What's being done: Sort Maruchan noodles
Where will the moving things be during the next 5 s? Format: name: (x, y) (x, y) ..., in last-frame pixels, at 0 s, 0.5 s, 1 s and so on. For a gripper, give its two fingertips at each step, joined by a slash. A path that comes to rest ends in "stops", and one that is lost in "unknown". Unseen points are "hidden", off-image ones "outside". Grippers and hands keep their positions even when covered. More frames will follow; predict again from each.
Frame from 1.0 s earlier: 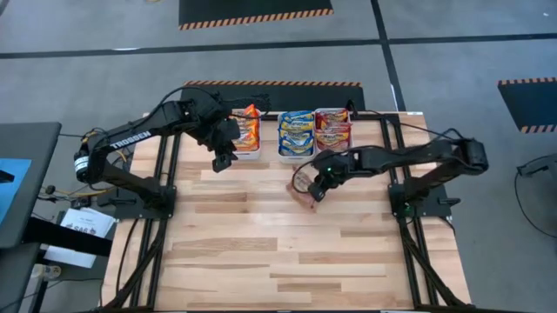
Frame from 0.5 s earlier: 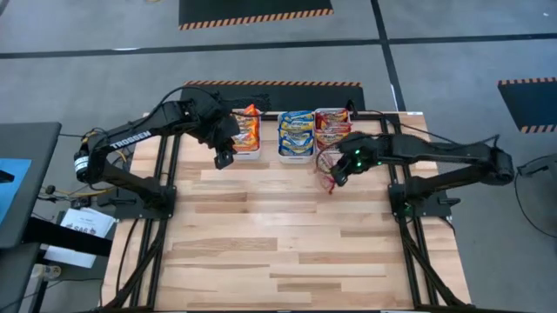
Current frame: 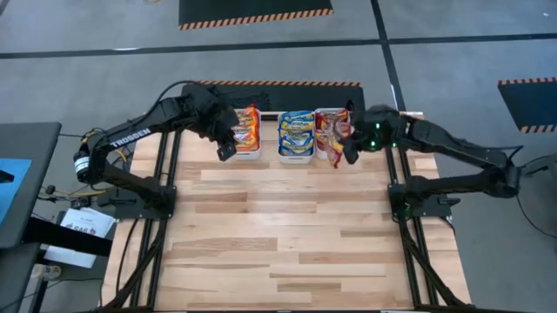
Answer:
red Maruchan noodle packet: (336, 144) (334, 141) (331, 139) (329, 136) (332, 139) stops
robot's left gripper: (235, 135)/(238, 142) (234, 134)/(237, 141) (234, 134)/(237, 141) (234, 134)/(237, 141) (234, 134)/(237, 141) (234, 134)/(237, 141) (235, 132)/(239, 139) (235, 132)/(237, 139) (209, 137)/(211, 145) (198, 144)/(201, 150) (202, 148)/(207, 153)
robot's right gripper: (338, 143)/(338, 143) (341, 132)/(341, 132) (341, 135)/(341, 135) (336, 132)/(336, 132) (340, 144)/(340, 144) (340, 149)/(340, 149) (342, 141)/(343, 139) (337, 142)/(338, 140) (328, 124)/(328, 122) (317, 136)/(317, 134) (315, 141)/(316, 139)

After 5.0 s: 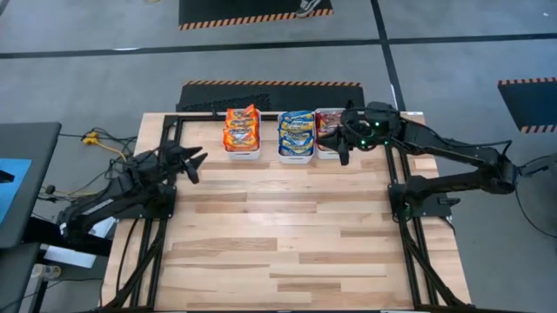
robot's right gripper: (315, 141)/(316, 139) (327, 145)/(327, 143) (354, 152)/(354, 150) (357, 160)/(358, 158) (351, 168)/(352, 166) stops

